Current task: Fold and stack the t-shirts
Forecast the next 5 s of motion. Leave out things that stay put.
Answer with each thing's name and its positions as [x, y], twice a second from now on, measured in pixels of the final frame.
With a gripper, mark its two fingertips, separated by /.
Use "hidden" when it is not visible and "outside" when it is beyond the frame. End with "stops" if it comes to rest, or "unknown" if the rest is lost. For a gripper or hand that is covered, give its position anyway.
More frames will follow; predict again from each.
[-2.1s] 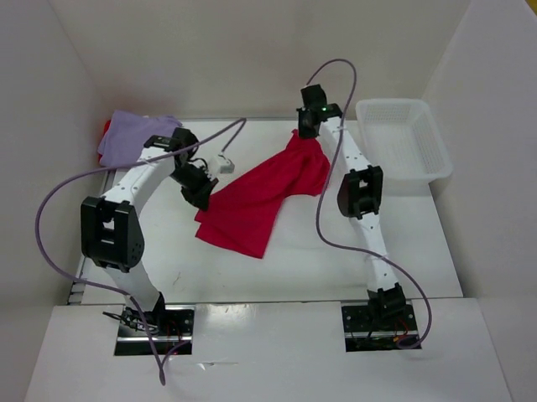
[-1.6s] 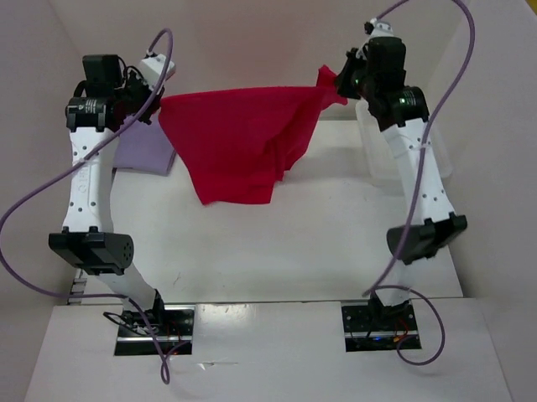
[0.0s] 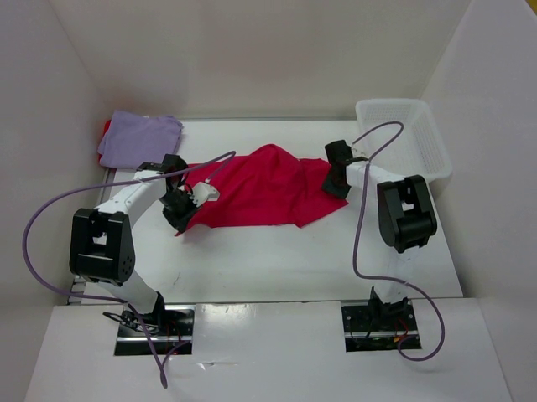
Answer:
red t-shirt: [262, 191] [262, 191] [261, 191] [252, 150] [269, 119] [258, 153] [255, 104] [265, 121] [262, 171] [259, 185] [259, 180]
left gripper: [180, 232]/[183, 231] [180, 232]/[183, 231] [178, 232]/[181, 231] [165, 118]/[168, 114] [136, 71]/[139, 66] [147, 92]/[151, 88] [140, 50]/[144, 46] [155, 104]/[159, 100] [164, 213]/[169, 212] [163, 236]/[167, 235] [161, 212]/[165, 211]
right gripper: [324, 189]/[344, 199] [325, 188]/[343, 195] [333, 185]/[340, 189] [354, 98]/[357, 103] [403, 80]/[404, 86] [371, 76]/[373, 82] [382, 46]/[383, 52] [365, 116]/[368, 120] [343, 196]/[347, 201] [339, 201]/[343, 205] [338, 177]/[342, 181]

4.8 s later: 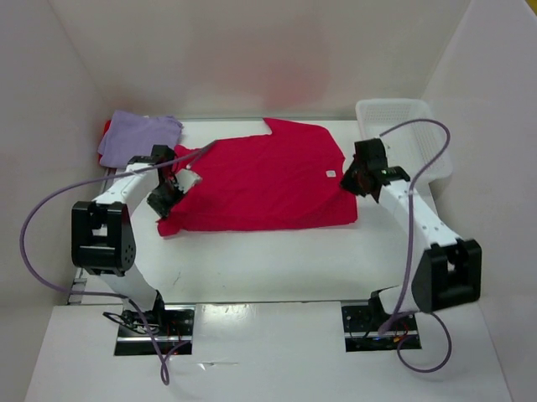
red t-shirt: [260, 181] [258, 178] [257, 175] [257, 175] [258, 175] [259, 176] [256, 186] [252, 203] [247, 212] stops
left gripper: [161, 218]/[165, 217] [160, 202]/[164, 201] [160, 203]/[164, 202] [155, 191]/[170, 203] [153, 204]/[167, 213] [161, 215]/[168, 218] [158, 228]/[162, 228] [149, 244]/[154, 243] [134, 247]/[144, 252] [126, 213]/[143, 223] [128, 182]/[149, 189]
right gripper: [341, 184]/[345, 188] [333, 167]/[337, 170] [332, 151]/[336, 153] [327, 154]/[347, 162] [335, 174]/[355, 184] [335, 189]/[356, 202] [342, 208]/[354, 216] [346, 229]/[352, 233] [349, 229]/[363, 242] [327, 197]/[352, 211] [300, 161]/[324, 167]

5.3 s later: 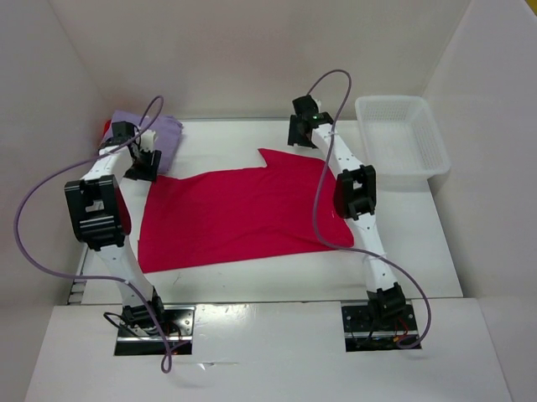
red t-shirt: [246, 214] [246, 214] [246, 214] [239, 219] [242, 228] [242, 229] [241, 226] [241, 224] [242, 227] [243, 231] [243, 231]
left gripper: [131, 178]/[154, 181] [142, 178]/[157, 180] [153, 179]/[158, 179] [143, 188]/[148, 187] [149, 217]/[154, 218] [148, 216]/[153, 217] [144, 201]/[149, 201] [142, 194]/[147, 194] [143, 210]/[148, 210] [141, 223]/[148, 225] [129, 225]/[148, 234]
right gripper: [289, 144]/[310, 147] [289, 150]/[302, 153] [288, 157]/[295, 158] [301, 169]/[307, 170] [298, 216]/[317, 217] [297, 189]/[316, 190] [297, 178]/[307, 179] [300, 171]/[305, 173] [303, 188]/[309, 189] [300, 214]/[310, 213] [300, 220]/[319, 216]

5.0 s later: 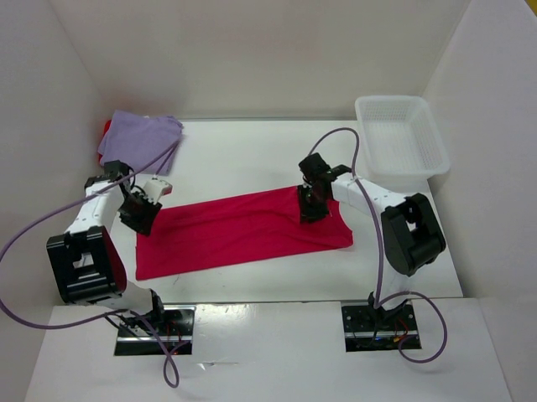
left gripper: [128, 226]/[148, 235] [141, 206]/[160, 214] [143, 217]/[159, 224] [145, 226]/[157, 233] [146, 225]/[155, 230] [148, 211]/[155, 214] [146, 225]/[153, 228] [142, 234]/[149, 239] [141, 214]/[153, 221] [159, 207]/[171, 213] [190, 205]/[201, 209]
right gripper: [302, 222]/[321, 219] [273, 186]/[288, 183] [259, 203]/[267, 201] [256, 218]/[262, 215] [259, 222]/[265, 220] [254, 211]/[259, 209] [253, 209]/[258, 207] [257, 211]/[263, 209] [290, 191]/[309, 191] [293, 205]/[302, 204] [288, 222]/[308, 219]

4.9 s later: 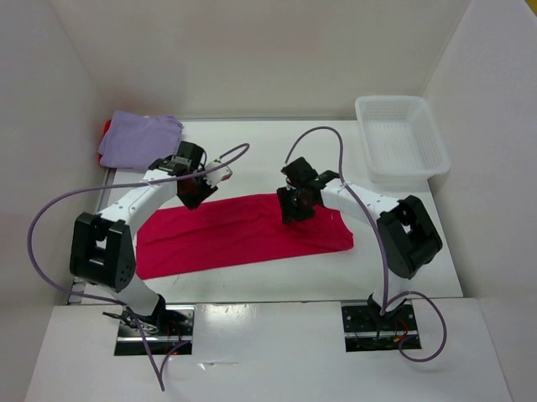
red t-shirt: [241, 234] [241, 234] [241, 234] [241, 234] [244, 231] [247, 227] [244, 232] [243, 233] [243, 233] [243, 233] [247, 221]
left gripper: [184, 204]/[194, 209] [233, 212]/[248, 210] [254, 218]/[265, 216] [269, 223]/[275, 222] [267, 204]/[272, 203] [264, 183]/[268, 182] [264, 220]/[272, 220] [259, 228]/[273, 231] [256, 233]/[271, 238] [190, 207]/[202, 214] [157, 216]/[170, 226]
right gripper: [284, 223]/[305, 219] [311, 216]/[334, 219] [314, 220]/[330, 224] [312, 228]/[321, 230] [313, 202]/[320, 204] [316, 174]/[320, 175] [322, 222]/[328, 222] [321, 233]/[334, 238] [328, 195]/[340, 202] [327, 194]/[339, 199] [333, 173]/[339, 175]

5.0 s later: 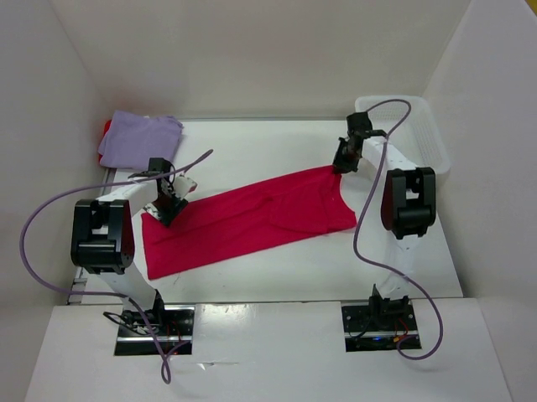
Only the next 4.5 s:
red t-shirt: [248, 220] [242, 219] [242, 219] [241, 219] [240, 215] [238, 211] [232, 207] [232, 199] stops
left gripper: [154, 217]/[168, 227] [148, 213]/[163, 225] [143, 207]/[160, 217] [135, 209]/[151, 219] [131, 213]/[149, 223] [127, 217]/[148, 227] [128, 226]/[148, 237] [132, 231]/[155, 246] [147, 233]/[169, 220] [157, 230]/[175, 199]
right gripper: [334, 171]/[339, 173] [324, 161]/[336, 166] [327, 183]/[338, 186] [318, 197]/[325, 198] [320, 195]/[331, 201] [322, 193]/[338, 204] [314, 175]/[324, 180] [285, 142]/[300, 144] [265, 180]/[286, 183] [226, 262]/[242, 261]

